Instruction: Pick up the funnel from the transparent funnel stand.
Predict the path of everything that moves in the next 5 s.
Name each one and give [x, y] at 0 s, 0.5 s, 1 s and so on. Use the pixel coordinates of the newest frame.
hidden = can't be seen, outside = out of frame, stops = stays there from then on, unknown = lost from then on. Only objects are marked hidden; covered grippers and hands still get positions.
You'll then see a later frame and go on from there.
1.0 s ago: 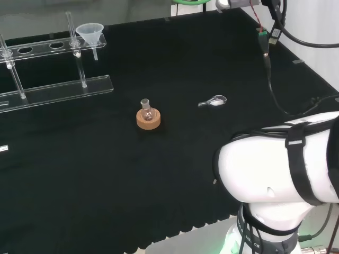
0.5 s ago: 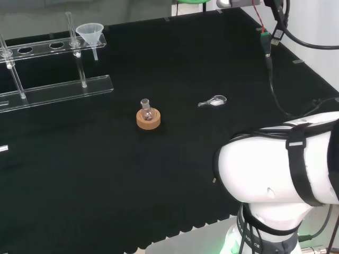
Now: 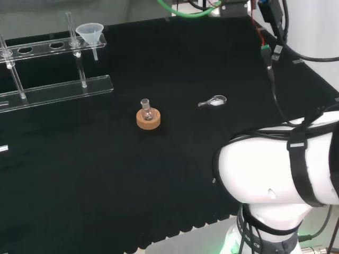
robot's hand: outside outside outside outside outside outside [86, 5] [87, 6] [84, 9] [76, 21] [74, 29]

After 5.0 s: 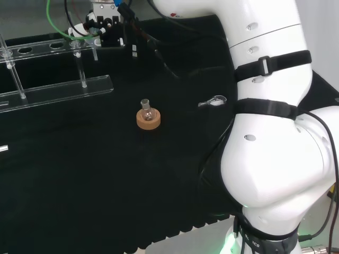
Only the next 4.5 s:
translucent plastic funnel: [91, 38] [92, 40] [92, 41] [91, 41] [88, 42] [87, 36] [86, 30] hidden hidden hidden
robot's hand: [74, 29] [74, 29] [72, 28] [74, 30] [75, 32] [75, 32] [70, 10] outside outside outside

